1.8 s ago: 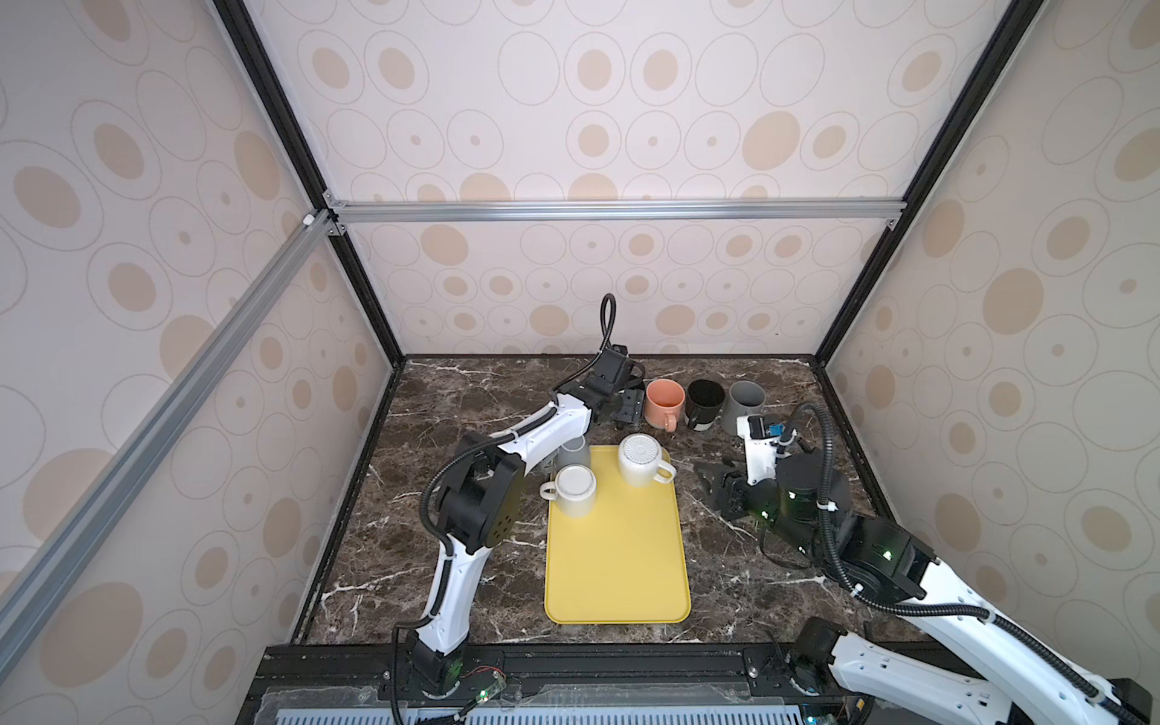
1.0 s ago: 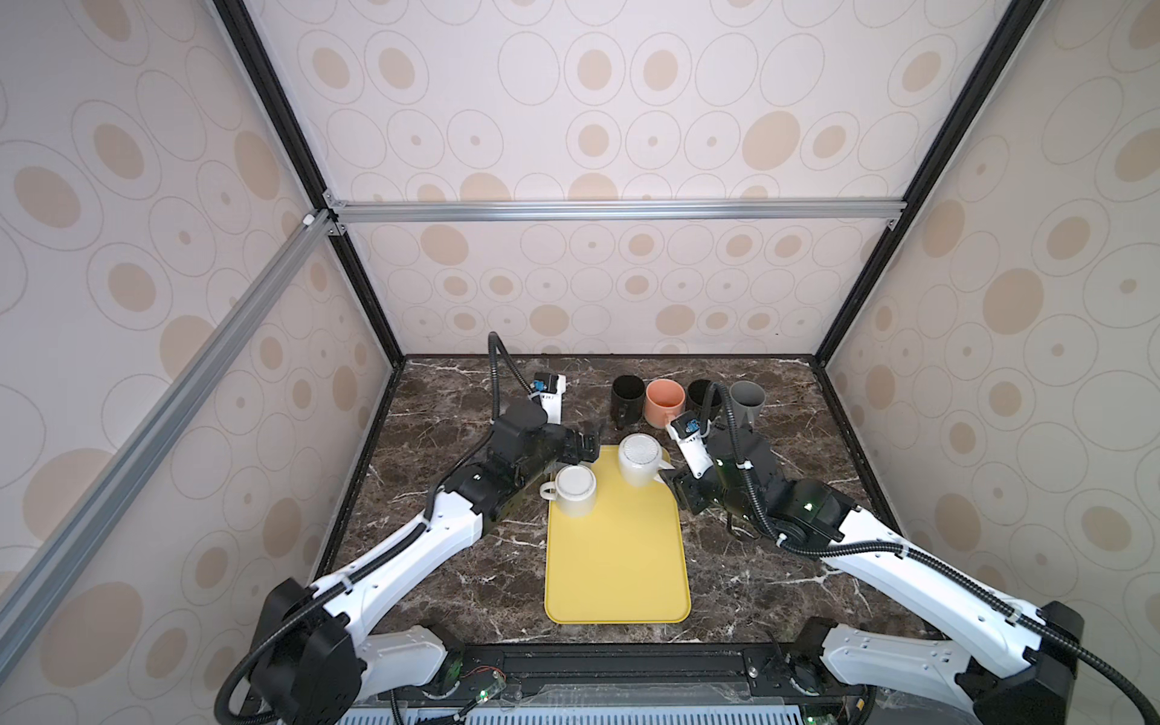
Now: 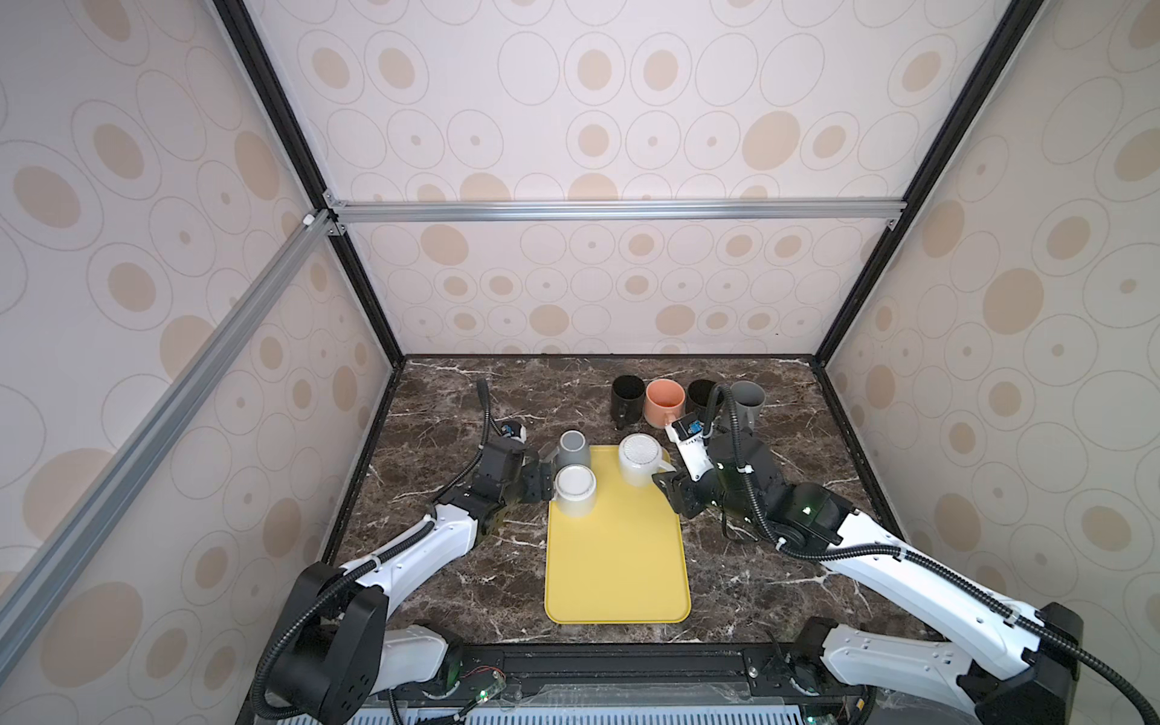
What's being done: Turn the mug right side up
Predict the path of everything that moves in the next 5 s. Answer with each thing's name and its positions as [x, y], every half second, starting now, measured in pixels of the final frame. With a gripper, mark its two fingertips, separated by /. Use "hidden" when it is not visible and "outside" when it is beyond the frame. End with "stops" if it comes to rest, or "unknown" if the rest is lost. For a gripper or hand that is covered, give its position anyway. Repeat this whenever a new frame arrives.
robot's left gripper: [511, 472]/[551, 471] [516, 477]/[553, 476] [523, 498]/[553, 497] [530, 489]/[562, 492] [540, 508]/[575, 518] [549, 510]/[580, 519] [556, 513]/[583, 522] [559, 507]/[580, 515] [558, 508]/[574, 514] stops

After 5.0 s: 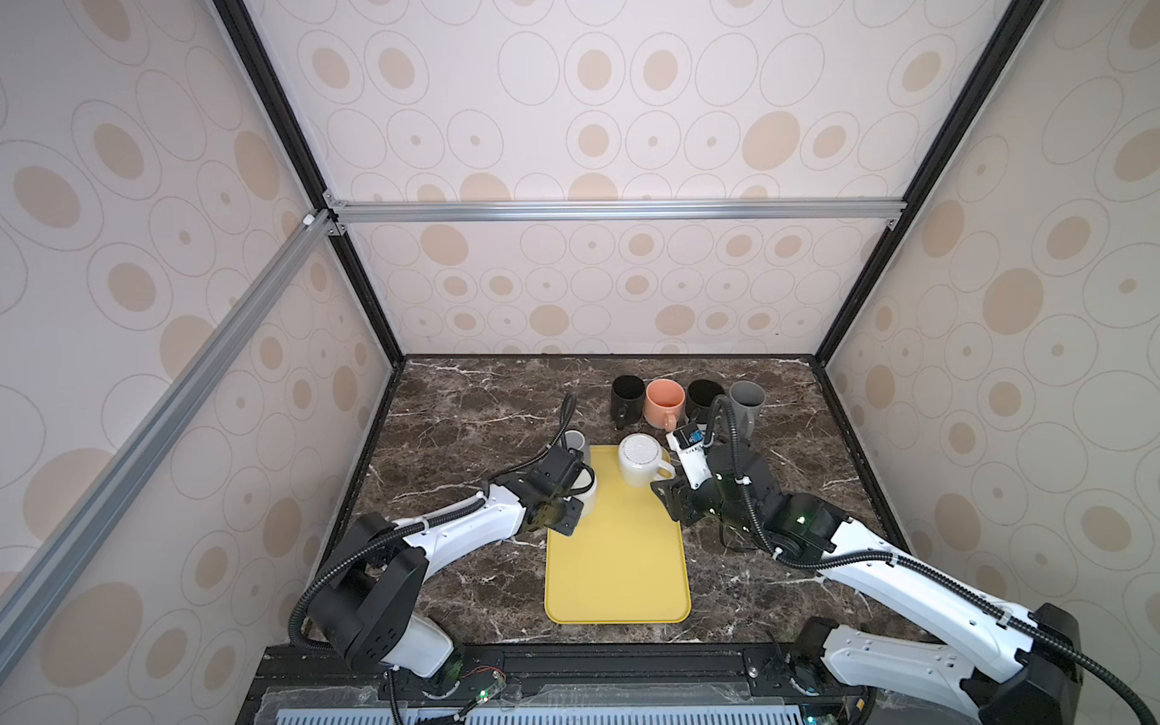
white mug with red interior: [576, 491] [578, 497] [606, 474] [621, 420] [634, 417] [634, 420] [631, 417] [627, 414] [624, 408] [616, 391] [596, 359]
robot's left gripper: [561, 509]/[568, 513] [563, 516]/[570, 519] [588, 494]/[595, 498] [617, 451]/[621, 453] [629, 451]/[631, 454] [630, 454]/[630, 456] [630, 453]/[629, 455] [630, 453]/[629, 455] [572, 427]/[602, 439] [515, 432]/[561, 433] [506, 438]/[552, 437]
robot's right gripper: [652, 485]/[676, 471] [647, 488]/[670, 476] [662, 477]/[680, 468] [648, 474]/[659, 467] [650, 463]/[657, 457] [640, 455]/[645, 450] [635, 450]/[639, 446] [633, 448]/[634, 447] [634, 442]/[637, 442] [622, 418]/[629, 418] [601, 382]/[609, 382]

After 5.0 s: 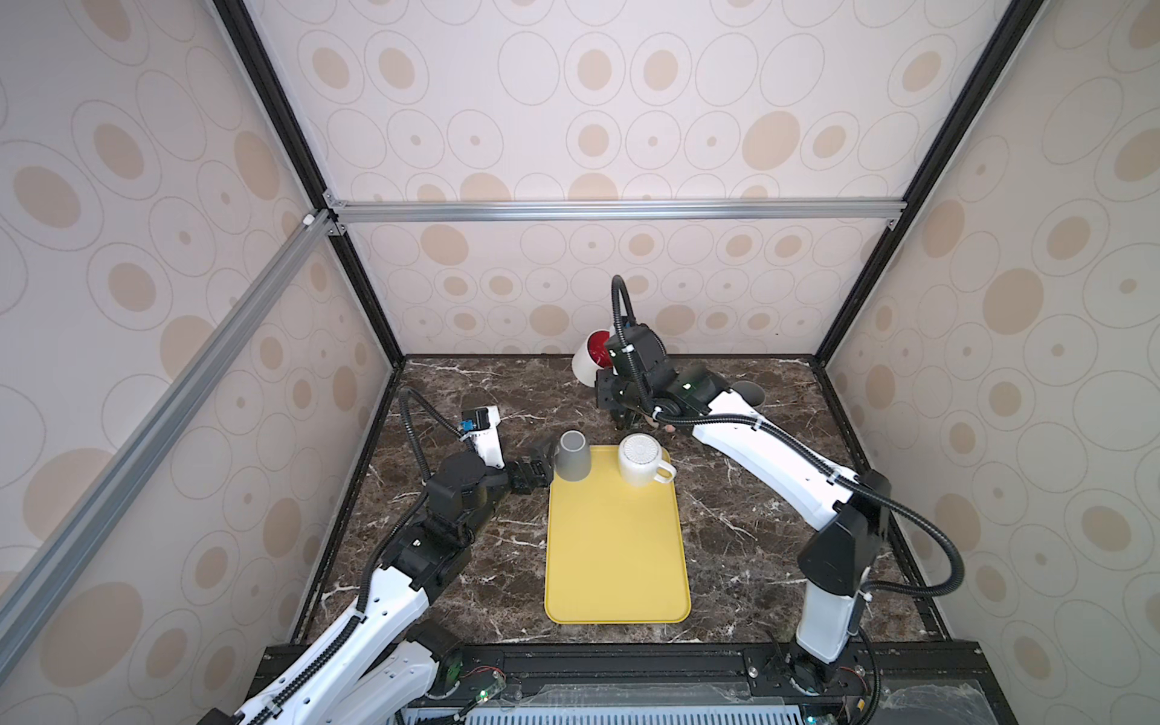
white mug with red interior: [596, 359] [596, 377] [594, 379] [589, 386] [588, 389] [591, 395] stops
robot's left gripper: [506, 438]/[552, 437] [500, 437]/[547, 436] [503, 444]/[549, 445] [508, 445]/[554, 446] [508, 447]/[553, 448] [507, 448]/[553, 449] [507, 448]/[553, 449] [507, 452]/[552, 452] [507, 452]/[552, 452] [508, 452]/[553, 453] [521, 455]/[564, 458]
robot's right gripper: [602, 382]/[609, 382] [597, 396]/[603, 395] [596, 396]/[602, 396] [588, 401]/[594, 400] [587, 399]/[593, 398] [590, 407]/[596, 406] [591, 409]/[597, 408] [591, 414]/[597, 413] [583, 410]/[598, 408] [593, 406]/[610, 404] [645, 458]/[666, 447]

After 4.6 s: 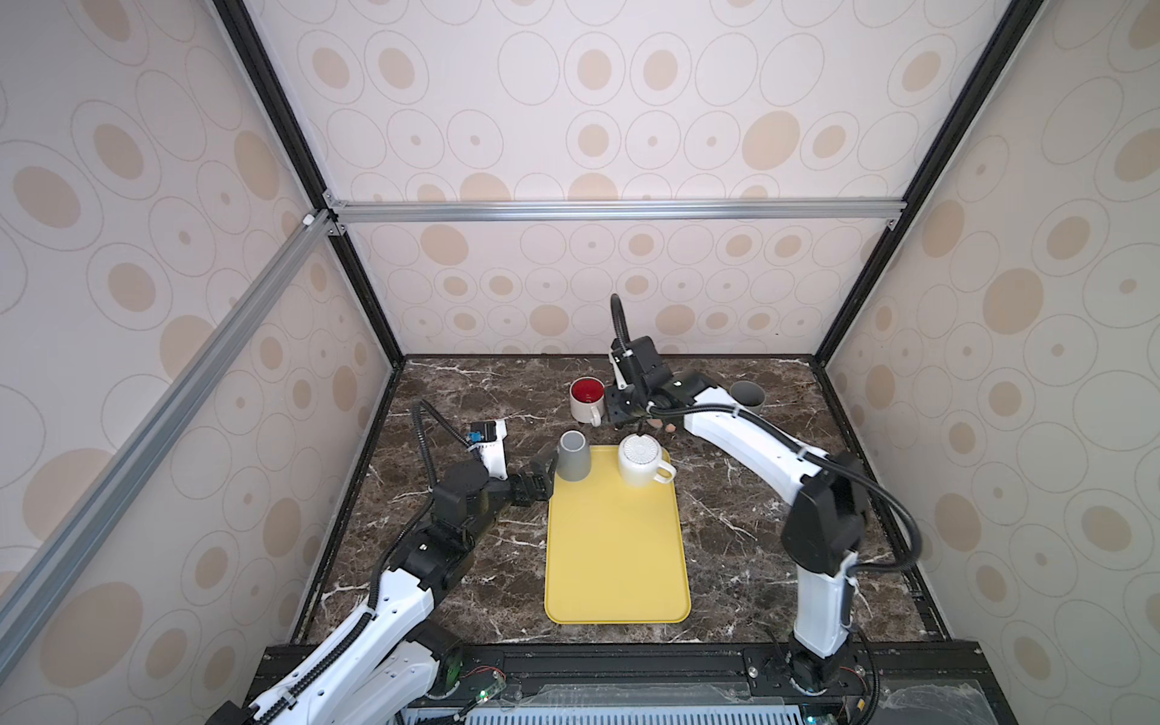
plain white mug: [642, 460] [642, 460] [642, 460] [642, 460] [642, 460] [636, 455] [634, 453] [634, 451] [641, 438] [639, 406] [618, 385]
robot's left gripper: [510, 452]/[555, 454] [522, 457]/[565, 460] [523, 458]/[565, 462] [523, 459]/[565, 463] [523, 459]/[565, 463] [524, 461]/[565, 465] [526, 461]/[567, 465] [527, 463]/[567, 466] [526, 461]/[566, 465] [531, 449]/[565, 455] [541, 443]/[566, 453]
robot's right gripper: [604, 404]/[622, 401] [648, 460]/[668, 449] [654, 461]/[668, 449] [655, 473]/[667, 460] [655, 473]/[666, 460] [652, 468]/[661, 458] [651, 470]/[657, 463] [650, 471]/[655, 467] [659, 455]/[665, 450] [652, 431]/[659, 429] [630, 414]/[634, 414]

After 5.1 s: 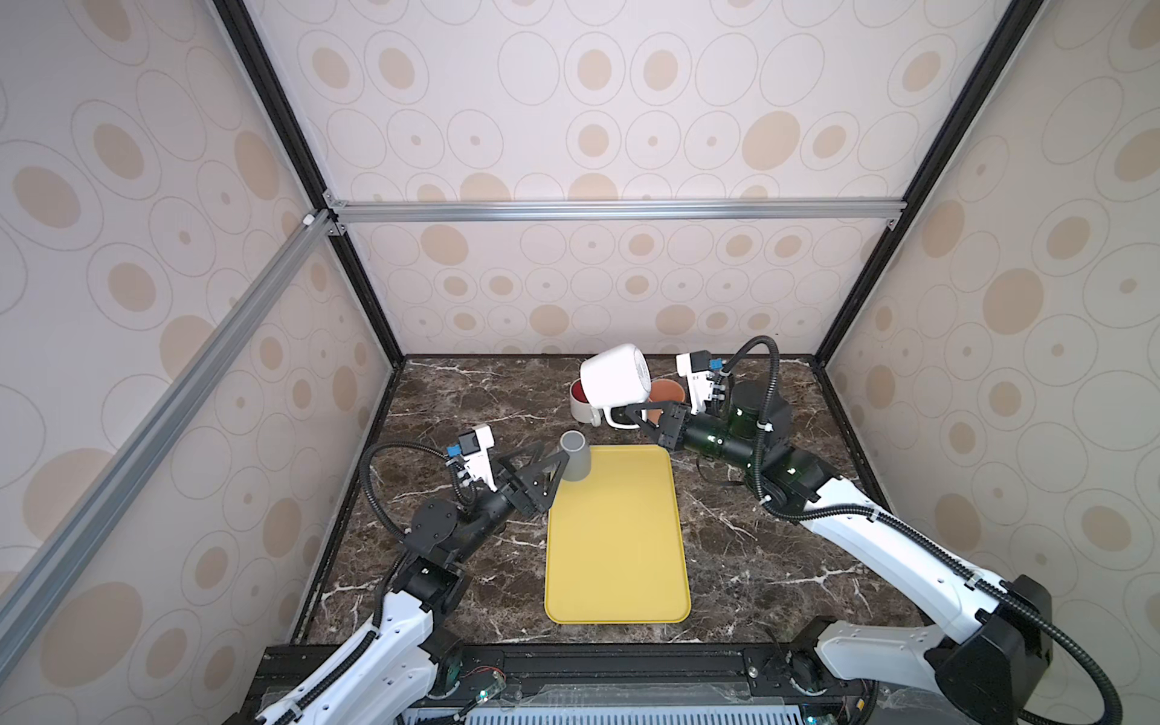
plain white mug: [614, 381] [591, 388] [567, 395] [546, 401] [538, 401] [535, 398] [526, 396] [513, 381] [512, 365] [521, 360] [533, 366]
robot's left gripper: [543, 443]/[565, 453] [549, 435]/[556, 445] [549, 434]/[556, 442] [548, 433]/[553, 438] [548, 432]/[550, 435] [546, 430]/[546, 432] [539, 430]/[540, 431] [524, 420]/[525, 420] [513, 370]/[519, 368] [518, 377]/[525, 376] [529, 386]/[536, 386]
robot's right gripper: [627, 409]/[631, 410] [598, 409]/[601, 410] [578, 422]/[580, 423] [563, 434]/[565, 434] [555, 435]/[557, 435] [552, 432]/[554, 431] [541, 435]/[546, 434] [541, 437]/[549, 434] [597, 426]/[616, 427] [616, 441]/[639, 445] [625, 439]/[648, 442]

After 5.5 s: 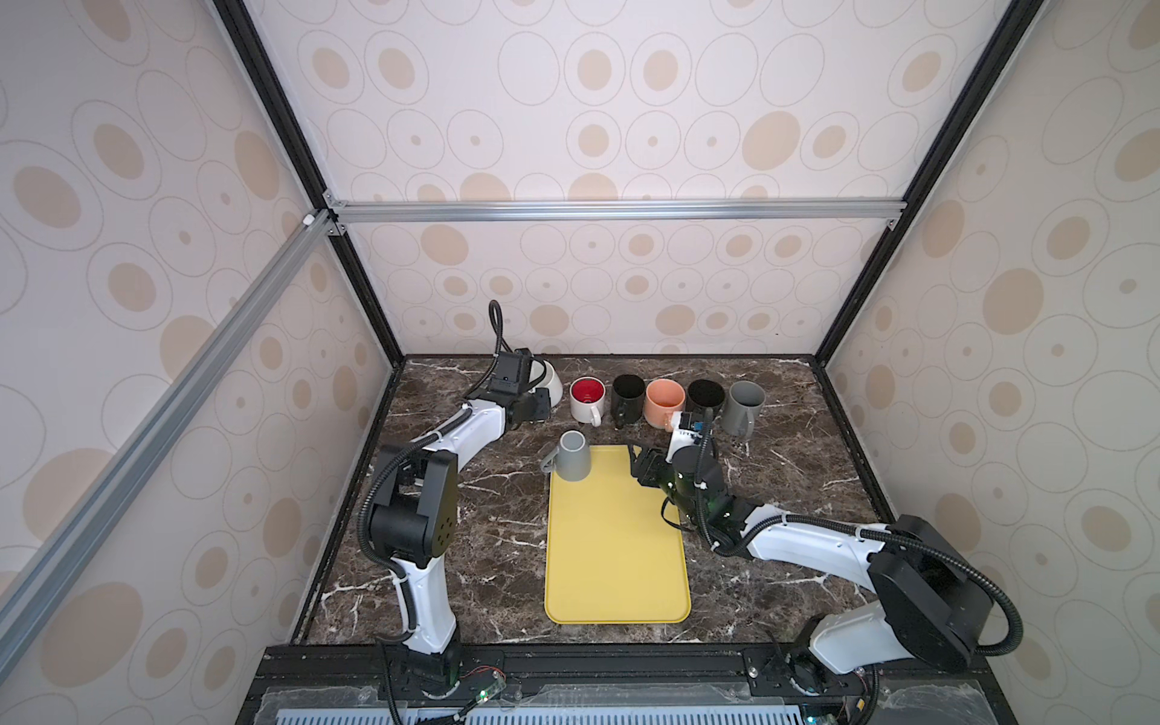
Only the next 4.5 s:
robot's left gripper: [535, 402]/[542, 401] [537, 409]/[544, 409] [538, 414]/[544, 414] [539, 415]/[546, 415] [537, 408]/[551, 408] [517, 386]/[558, 387] [502, 420]/[548, 427] [532, 432]/[568, 451] [542, 446]/[572, 463] [547, 448]/[574, 464]
robot's right gripper: [629, 442]/[652, 446] [628, 443]/[650, 448] [626, 445]/[648, 449] [627, 445]/[648, 450] [625, 444]/[647, 449] [627, 444]/[648, 450] [625, 428]/[646, 428] [641, 458]/[661, 446] stops

